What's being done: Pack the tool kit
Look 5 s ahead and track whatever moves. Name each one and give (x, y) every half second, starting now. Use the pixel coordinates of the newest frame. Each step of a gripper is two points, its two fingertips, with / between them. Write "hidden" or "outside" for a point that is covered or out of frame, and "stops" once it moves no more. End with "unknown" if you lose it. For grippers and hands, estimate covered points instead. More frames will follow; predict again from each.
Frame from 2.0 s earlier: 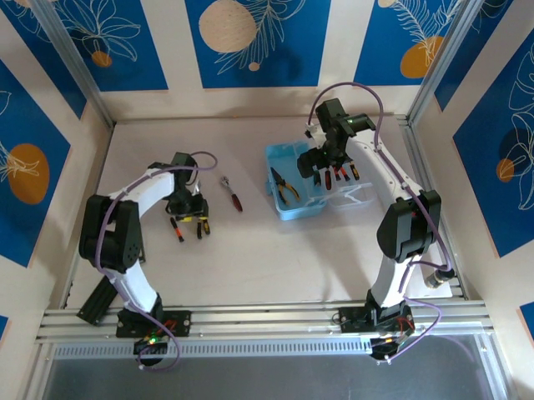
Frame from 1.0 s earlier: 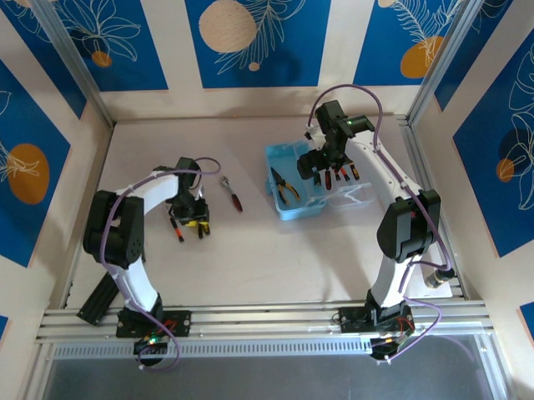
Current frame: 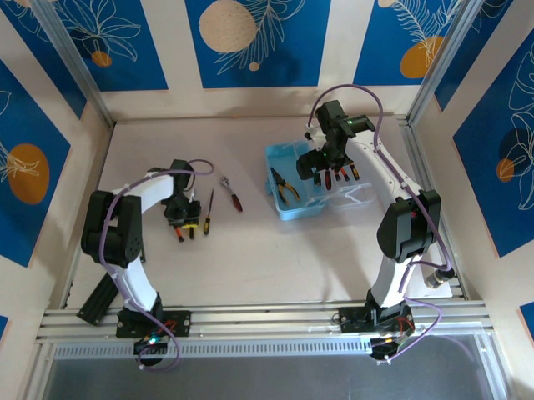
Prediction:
black and yellow screwdriver: (192, 217) (216, 169) (261, 150) (297, 142) (334, 139) (360, 148) (362, 154) (359, 159) stops
robot's left gripper: (192, 226)/(194, 226) (210, 179)/(211, 179) (267, 161)/(268, 161) (273, 162)/(274, 162) (205, 168)/(229, 162) (185, 190)/(213, 188) (184, 196)/(212, 194) (184, 199)/(212, 197) (171, 212)/(199, 208) (209, 193)/(235, 192) (219, 185)/(236, 184)
robot's right gripper: (307, 174)/(334, 164) (294, 164)/(320, 159) (265, 142)/(280, 144) (265, 144)/(266, 144) (336, 131)/(336, 131) (357, 147)/(357, 147) (360, 148)/(360, 148) (355, 150)/(362, 148) (329, 159)/(357, 149) (318, 173)/(345, 163) (316, 172)/(344, 162)

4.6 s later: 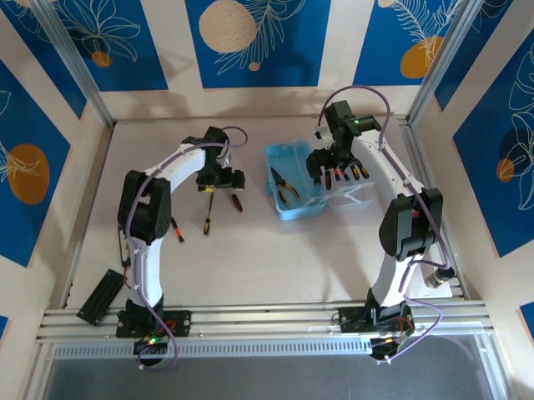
ratchet with dark red handle: (232, 194) (231, 195) (230, 196) (230, 199) (247, 178) (257, 168) (266, 167) (300, 165) (302, 168) (304, 170) (305, 172)
robot's left gripper: (213, 190)/(238, 189) (220, 184)/(236, 183) (225, 184)/(231, 184) (227, 184)/(232, 184) (245, 157)/(248, 156) (254, 153)/(257, 151) (243, 155)/(260, 147) (187, 170)/(213, 163) (181, 197)/(208, 192) (180, 198)/(207, 193) (179, 201)/(206, 197)
robot's right gripper: (317, 173)/(345, 163) (316, 172)/(343, 162) (314, 174)/(342, 165) (304, 175)/(331, 167) (267, 175)/(291, 169) (247, 175)/(261, 173) (256, 171)/(258, 171) (296, 169)/(299, 169) (308, 169)/(311, 169) (308, 168)/(314, 167) (295, 163)/(321, 158)

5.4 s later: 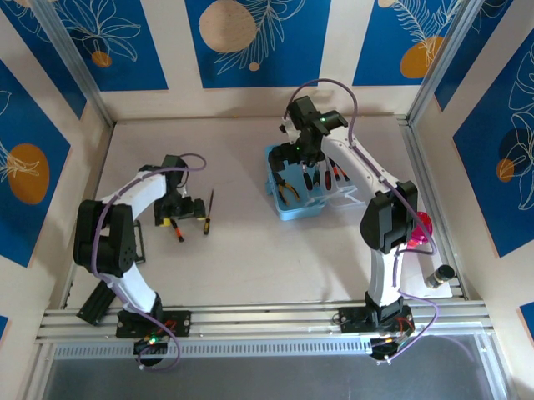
orange and black screwdriver: (174, 224) (174, 224) (193, 203) (211, 182) (247, 156) (259, 147) (289, 143) (325, 140) (339, 143) (337, 151) (336, 158)
robot's left gripper: (170, 224)/(198, 219) (170, 228)/(184, 225) (179, 224)/(179, 224) (203, 195)/(204, 195) (249, 157)/(250, 157) (261, 151)/(261, 150) (254, 158)/(264, 151) (196, 173)/(221, 167) (186, 191)/(213, 187) stops
robot's right gripper: (279, 167)/(306, 159) (279, 171)/(306, 163) (283, 171)/(310, 164) (273, 171)/(298, 166) (260, 164)/(276, 162) (258, 164)/(264, 163) (263, 163)/(264, 163) (331, 157)/(331, 157) (346, 159)/(346, 159) (345, 163)/(345, 163) (343, 164)/(343, 164)

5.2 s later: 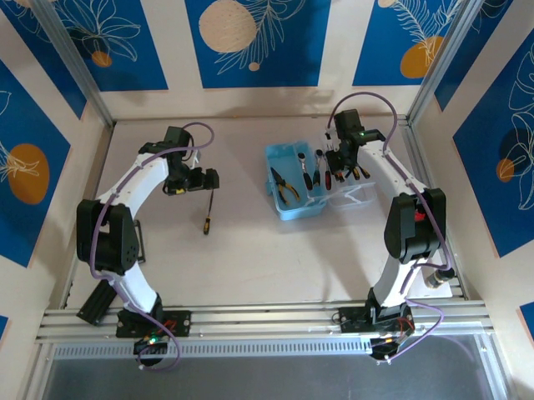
black and yellow screwdriver: (209, 212) (209, 212) (209, 212) (209, 212) (209, 212) (205, 213) (218, 196) (242, 167) (260, 144) (263, 145) (271, 145)
robot's left gripper: (186, 192)/(214, 188) (187, 192)/(214, 188) (188, 193)/(215, 189) (187, 198)/(215, 195) (191, 211)/(218, 208) (198, 221)/(212, 221) (202, 220)/(203, 220) (232, 183)/(233, 183) (262, 153)/(263, 153) (264, 157)/(265, 157) (264, 158)/(264, 157)
robot's right gripper: (340, 164)/(341, 164) (340, 165)/(341, 165) (344, 172)/(346, 171) (341, 172)/(353, 168) (327, 170)/(355, 163) (319, 172)/(347, 166) (318, 173)/(346, 167) (301, 174)/(327, 169) (262, 176)/(278, 171) (261, 165)/(266, 164) (266, 164)/(266, 164)

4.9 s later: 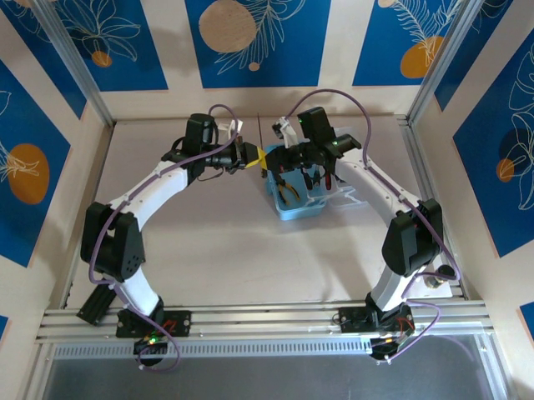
black and yellow screwdriver: (261, 147) (309, 140) (356, 133) (359, 148) (359, 154) stops
robot's left gripper: (264, 158)/(264, 157) (256, 157)/(265, 149) (202, 170)/(229, 166) (198, 180)/(226, 177) (199, 180)/(226, 177) (200, 184)/(227, 180) (201, 182)/(228, 178) (215, 190)/(241, 188) (221, 191)/(247, 190) stops
robot's right gripper: (265, 164)/(266, 164) (287, 160)/(287, 160) (357, 152)/(357, 152) (363, 165)/(363, 165) (361, 168)/(361, 168) (359, 169)/(363, 168) (353, 165)/(374, 161) (356, 181)/(386, 191) (365, 208)/(378, 219) (365, 204)/(373, 213) (367, 201)/(374, 209)

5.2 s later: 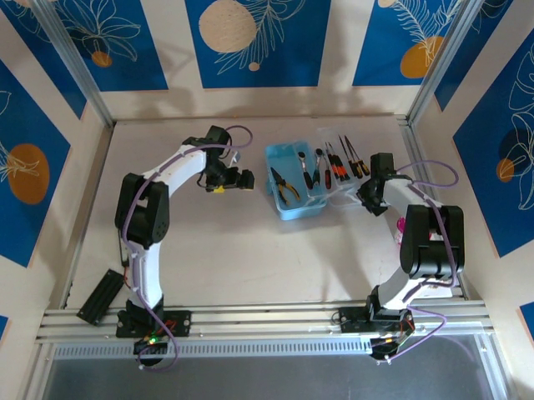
black and yellow screwdriver: (355, 157) (342, 154) (328, 152) (314, 155) (300, 162) (294, 170) hidden hidden (300, 188) (298, 188) (293, 189)
ratchet with dark red handle: (305, 171) (297, 174) (289, 174) (282, 177) (275, 181) (266, 187) hidden hidden hidden hidden hidden
orange and black screwdriver: (335, 162) (325, 162) (312, 163) (300, 166) (289, 171) (280, 180) (280, 183) hidden hidden hidden hidden
black and yellow screwdriver: (357, 155) (345, 152) (332, 151) (317, 155) (304, 161) (299, 169) hidden hidden (298, 187) (296, 187) (291, 188)
blue toolbox with clear lid: (320, 175) (310, 178) (303, 178) (298, 177) (295, 177) (289, 183) (284, 189) (285, 191) (285, 192) (283, 193) (277, 196)
robot's left gripper: (225, 191)/(250, 190) (228, 190)/(252, 188) (229, 193)/(254, 190) (230, 193)/(254, 190) (230, 192)/(254, 190) (230, 193)/(254, 190) (230, 192)/(254, 191) (210, 188)/(235, 189) (216, 200)/(239, 209) (230, 210)/(251, 224) (228, 206)/(250, 218)
robot's right gripper: (367, 201)/(370, 205) (365, 197)/(365, 197) (364, 185)/(364, 185) (355, 179)/(356, 179) (329, 189)/(330, 189) (307, 204)/(311, 204) (288, 208)/(308, 209) (299, 185)/(330, 190) (287, 166)/(314, 168) (275, 168)/(301, 168) (266, 173)/(290, 170)

